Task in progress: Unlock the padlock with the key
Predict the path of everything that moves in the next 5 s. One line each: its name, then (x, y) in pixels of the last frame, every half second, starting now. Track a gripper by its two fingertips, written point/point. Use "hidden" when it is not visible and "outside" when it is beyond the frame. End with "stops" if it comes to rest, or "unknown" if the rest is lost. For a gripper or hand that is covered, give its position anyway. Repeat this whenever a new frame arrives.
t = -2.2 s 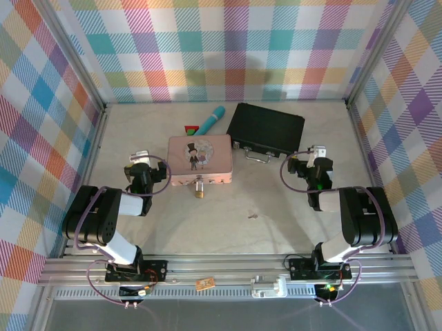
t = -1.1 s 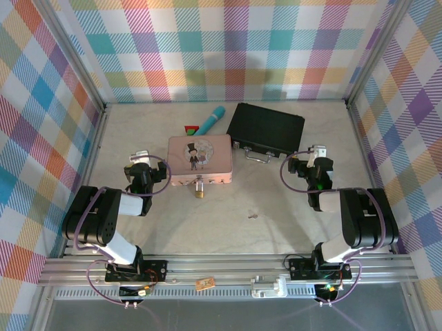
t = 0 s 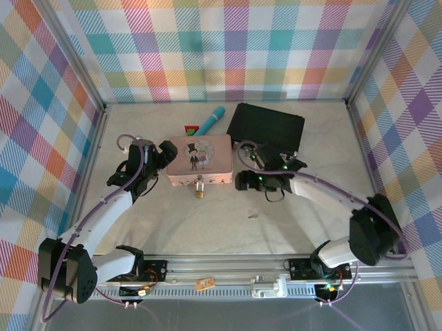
pink tin case: (200, 160) (188, 160) (177, 159) (171, 159) stops
brass padlock: (200, 190) (193, 188) (187, 186) (184, 185) stops
small metal key: (253, 217) (253, 217) (253, 217) (253, 217) (253, 217) (253, 217) (253, 217) hidden hidden hidden (242, 195)
robot's left gripper: (152, 164)/(170, 148) (145, 173)/(163, 156) (144, 174)/(162, 157) (151, 177)/(169, 161) (178, 164)/(198, 151) (185, 165)/(204, 154) (183, 164)/(203, 152) (184, 164)/(204, 153) (185, 166)/(205, 155) (186, 166)/(205, 155) (195, 164)/(212, 151)
robot's right gripper: (240, 184)/(259, 185) (217, 160)/(235, 156) (192, 152)/(205, 149) (204, 148)/(221, 145) (250, 206)/(262, 205) (247, 210)/(256, 209) (248, 218)/(256, 217) (252, 218)/(265, 216) (261, 220)/(270, 219) (264, 220)/(264, 220) (247, 196)/(248, 196)

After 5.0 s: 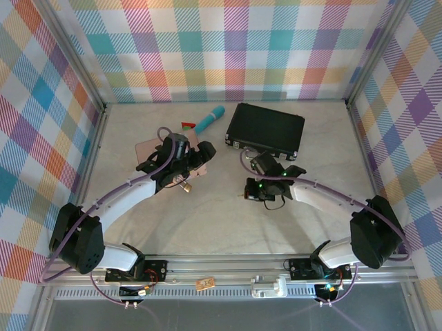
small metal key: (242, 195) (239, 172) (235, 165) (236, 161) (236, 156) (236, 156) (237, 153) (237, 148) (232, 146) stops
robot's left gripper: (196, 163)/(212, 151) (221, 162)/(230, 155) (229, 162)/(231, 160) (231, 154)/(231, 154) (238, 152)/(238, 152) (238, 153)/(238, 153) (239, 151)/(239, 151) (222, 150)/(232, 143) (220, 154)/(226, 143) (229, 154)/(232, 146) (228, 151)/(231, 142)
robot's right gripper: (247, 195)/(247, 195) (240, 171)/(240, 172) (236, 165)/(236, 166) (241, 155)/(245, 159) (238, 156)/(240, 156) (239, 157)/(242, 158) (238, 158)/(239, 158) (242, 157)/(243, 157) (239, 155)/(239, 155) (238, 150)/(239, 150) (236, 154)/(236, 154)

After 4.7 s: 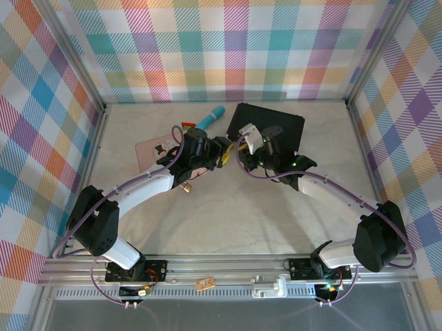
robot's left gripper: (229, 154)/(232, 145) (229, 149)/(232, 141) (232, 148)/(232, 148) (235, 140)/(235, 140) (235, 140)/(235, 140) (234, 135)/(234, 135) (232, 135)/(232, 135) (230, 136)/(230, 136) stops
robot's right gripper: (238, 151)/(238, 151) (235, 155)/(235, 155) (236, 154)/(236, 154) (245, 146)/(253, 144) (243, 145)/(246, 147) (232, 147)/(233, 148) (232, 147)/(233, 148) (233, 147)/(233, 147) (232, 144)/(232, 145) (232, 143)/(231, 144) (229, 144)/(228, 145)

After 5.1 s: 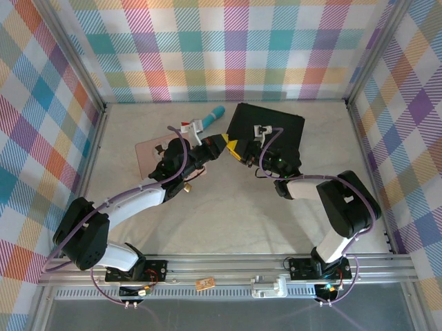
small metal key: (227, 144) (227, 146) (227, 150) (227, 147) (227, 143) (227, 143) (227, 143) (226, 143) (225, 143) (225, 147) (232, 161)
robot's left gripper: (227, 136)/(227, 136) (226, 136)/(226, 136) (215, 139)/(223, 133) (224, 143)/(228, 139) (226, 139)/(226, 139) (225, 137)/(225, 137) (225, 137)/(225, 137) (225, 137)/(225, 137) (224, 136)/(224, 136) (205, 145)/(213, 137) (177, 184)/(189, 176)
robot's right gripper: (228, 144)/(228, 146) (228, 144)/(228, 144) (229, 150)/(229, 150) (229, 149)/(229, 149) (229, 144)/(229, 145) (232, 147)/(233, 149) (229, 147)/(229, 149) (228, 147)/(228, 148) (227, 146)/(227, 146) (227, 150)/(227, 150) (236, 169)/(236, 169)

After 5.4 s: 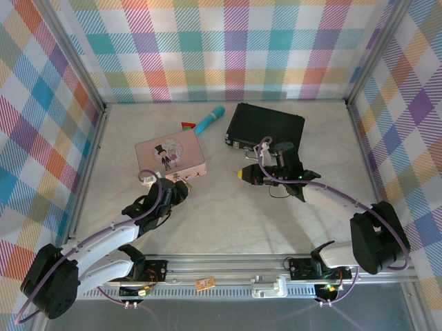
pink tin case: (171, 159) (171, 159) (171, 159) (171, 157) (176, 158) (178, 160) (180, 162) stops
small metal key: (237, 173) (240, 174) (242, 174) (243, 178) (243, 182) (233, 192) (217, 198) (209, 195) (208, 192) stops
robot's left gripper: (171, 193)/(182, 186) (181, 187)/(192, 182) (179, 190)/(191, 184) (183, 184)/(188, 182) (194, 185)/(198, 183) (198, 186)/(200, 185) (199, 188)/(201, 186) stops
robot's right gripper: (239, 174)/(239, 175) (242, 176)/(242, 176) (243, 176)/(243, 176) (244, 179)/(244, 179) (244, 182)/(245, 182) (238, 192)/(238, 192) (218, 200)/(218, 201) (211, 196)/(211, 196) (209, 193)/(209, 193) stops

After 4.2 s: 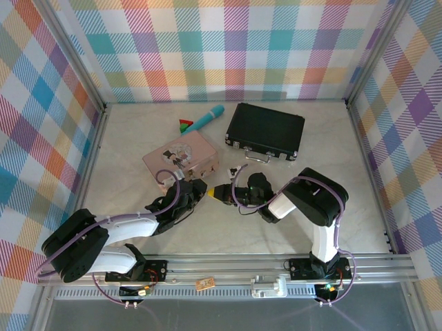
brass padlock: hidden hidden hidden hidden (198, 180) (197, 178) (201, 180) (207, 182) (208, 181) (207, 181) hidden
small metal key: (207, 192) (207, 191) (208, 191) (208, 191) (207, 188) (206, 185) (210, 185) (216, 186) stops
robot's left gripper: (203, 184)/(205, 183) (202, 186)/(204, 184) (204, 186)/(205, 185) (205, 185)/(206, 183) (204, 183)/(205, 181) (204, 181)/(205, 179) (206, 184)/(207, 182) (207, 192)/(212, 183) (194, 198)/(205, 185) (205, 190)/(213, 180) (210, 183)/(215, 178)
robot's right gripper: (209, 193)/(209, 193) (209, 192)/(209, 192) (210, 193)/(210, 193) (211, 191)/(211, 191) (209, 188)/(209, 188) (209, 186)/(209, 186) (210, 187)/(210, 187) (215, 186)/(215, 186) stops

